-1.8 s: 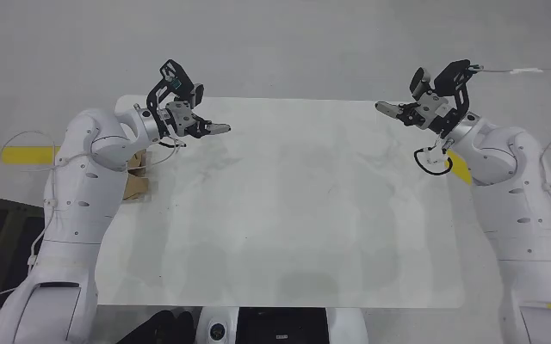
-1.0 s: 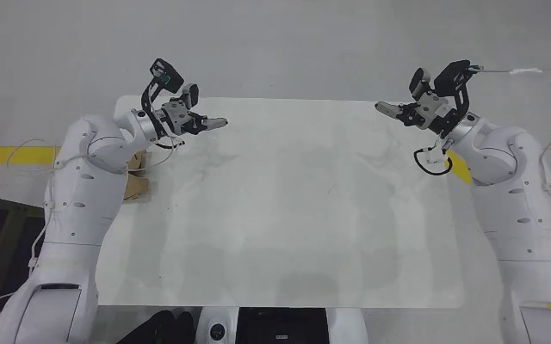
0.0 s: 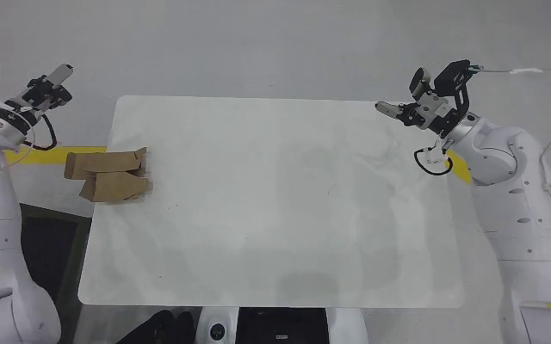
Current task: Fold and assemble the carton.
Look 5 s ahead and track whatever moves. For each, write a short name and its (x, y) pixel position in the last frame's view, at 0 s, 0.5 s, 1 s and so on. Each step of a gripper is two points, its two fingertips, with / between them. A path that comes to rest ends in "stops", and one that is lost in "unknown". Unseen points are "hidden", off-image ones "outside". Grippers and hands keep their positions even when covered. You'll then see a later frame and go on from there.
brown cardboard carton: (111, 175) (111, 175) (111, 175) (111, 175) (111, 175) (111, 175) (132, 169) (166, 159) (201, 148) (234, 162) (261, 188)
robot's left gripper: (61, 87)/(67, 66) (17, 131)/(21, 101) (47, 159)/(53, 132) (48, 165)/(49, 134) (69, 187)/(64, 157) (85, 184)/(76, 156) (75, 149)/(75, 148) (82, 108)/(81, 107) (171, 98)/(171, 98) (235, 109)/(235, 109) (272, 139)/(272, 139)
robot's right gripper: (376, 107)/(410, 73) (376, 107)/(410, 73) (376, 107)/(410, 73) (376, 107)/(410, 73) (376, 107)/(410, 73) (376, 107)/(410, 73) (376, 107)/(410, 73) (376, 107)/(410, 73) (376, 107)/(410, 73) (376, 107)/(410, 73) (373, 114)/(400, 84)

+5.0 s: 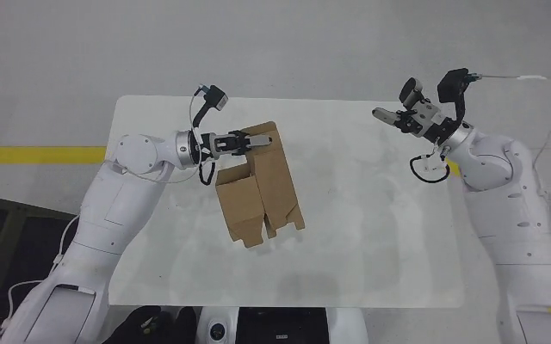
brown cardboard carton: (261, 188) (261, 188) (267, 192) (265, 186) (268, 178) (275, 169) (285, 157) (288, 148) (291, 140) (290, 141) (283, 140)
robot's left gripper: (272, 139)/(272, 139) (273, 142)/(273, 142) (282, 146)/(282, 146) (277, 139)/(277, 139) (277, 139)/(277, 139) (273, 129)/(273, 130) (241, 120)/(239, 123) (245, 156)/(245, 161) (257, 167)/(260, 171) (265, 166)/(265, 166) (258, 157)/(258, 157)
robot's right gripper: (373, 114)/(400, 84) (345, 122)/(345, 102) (302, 141)/(291, 129) (287, 158)/(277, 150) (270, 167)/(267, 164) (268, 167)/(268, 166) (294, 140)/(294, 140) (302, 125)/(302, 125) (301, 124)/(301, 124) (302, 125)/(302, 125) (315, 125)/(311, 124)

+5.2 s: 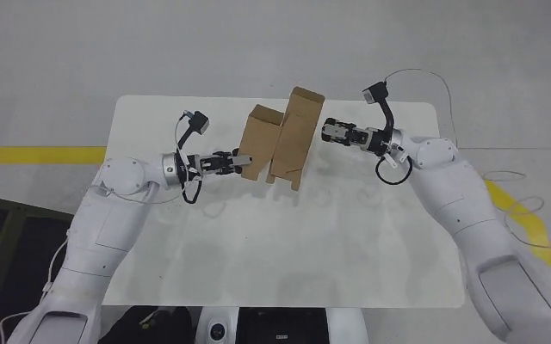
brown cardboard carton: (281, 139) (273, 169) (277, 188) (275, 192) (276, 187) (283, 170) (279, 158) (278, 153) (275, 154) stops
robot's left gripper: (252, 158)/(252, 158) (235, 178)/(235, 178) (244, 195)/(244, 195) (240, 196)/(240, 196) (239, 195)/(239, 194) (228, 159)/(232, 146) (233, 160)/(237, 139) (233, 160)/(230, 126) (238, 156)/(231, 120) (237, 153)/(235, 123) (236, 151)/(235, 130)
robot's right gripper: (325, 129)/(320, 127) (336, 155)/(328, 153) (326, 170)/(313, 167) (313, 175)/(306, 174) (306, 177)/(306, 177) (314, 161)/(314, 161) (308, 150)/(308, 150) (308, 149)/(308, 149) (302, 150)/(302, 150) stops

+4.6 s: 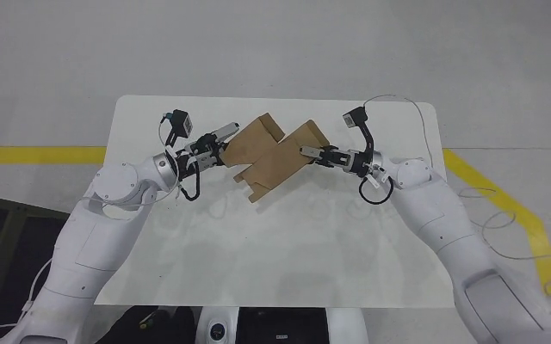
brown cardboard carton: (271, 154) (272, 153) (272, 153) (272, 152) (273, 152) (268, 151) (268, 165) (270, 176) (270, 178) (269, 181) (268, 185)
robot's left gripper: (237, 152)/(235, 124) (237, 153)/(237, 134) (244, 154)/(246, 149) (235, 151)/(238, 145) (237, 153)/(239, 152) (238, 149)/(238, 149) (242, 164)/(242, 164) (244, 178)/(244, 178) (245, 178)/(245, 178) (247, 183)/(247, 183) (245, 184)/(245, 184)
robot's right gripper: (300, 149)/(300, 149) (299, 149)/(299, 149) (299, 149)/(299, 149) (302, 149)/(302, 149) (301, 149)/(301, 149) (307, 146)/(306, 146) (325, 152)/(320, 129) (300, 163)/(296, 146) (293, 173)/(289, 159) (289, 176)/(285, 164) (283, 174)/(279, 164)

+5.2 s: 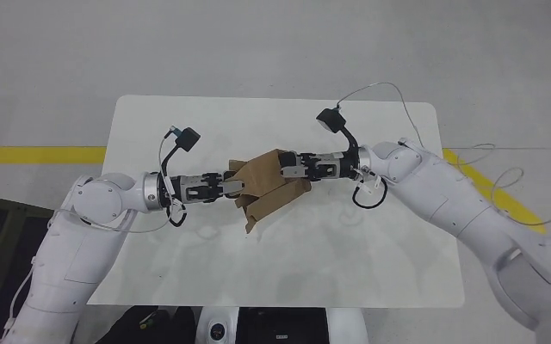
brown cardboard carton: (268, 186) (268, 185) (268, 183) (267, 182) (264, 180) (261, 178) (260, 178) (259, 177) (257, 182) stops
robot's left gripper: (244, 184)/(245, 184) (244, 184)/(244, 184) (244, 184)/(244, 184) (239, 177)/(239, 177) (239, 177)/(239, 177) (239, 177)/(239, 177) (239, 177)/(239, 177) (239, 177)/(239, 177) (225, 169)/(230, 182) (211, 168)/(222, 178) (200, 169)/(210, 177)
robot's right gripper: (283, 173)/(278, 165) (283, 171)/(278, 163) (283, 171)/(278, 163) (295, 175)/(290, 164) (301, 177)/(293, 161) (301, 177)/(293, 161) (301, 177)/(293, 161) (301, 177)/(293, 161) (309, 172)/(299, 156) (286, 190)/(286, 176) (278, 190)/(282, 176)

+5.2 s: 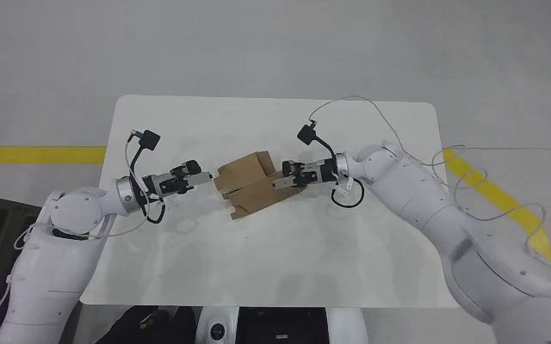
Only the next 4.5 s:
brown cardboard carton: (257, 184) (255, 186) (255, 187) (255, 182) (255, 180) (253, 198) (254, 200) (250, 206) (246, 210) (245, 210)
robot's left gripper: (200, 169)/(210, 177) (197, 170)/(206, 177) (196, 170)/(205, 176) (197, 172)/(205, 177) (200, 183)/(205, 184) (212, 183)/(209, 177) (209, 182)/(200, 171) (212, 185)/(203, 170) (212, 181)/(196, 163) (215, 187)/(206, 171)
robot's right gripper: (275, 186)/(281, 172) (267, 191)/(273, 181) (269, 198)/(273, 192) (271, 192)/(271, 192) (271, 189)/(271, 189) (272, 208)/(272, 207) (272, 212)/(272, 212) (270, 213)/(270, 212) (265, 221)/(265, 221) (265, 220)/(265, 220)

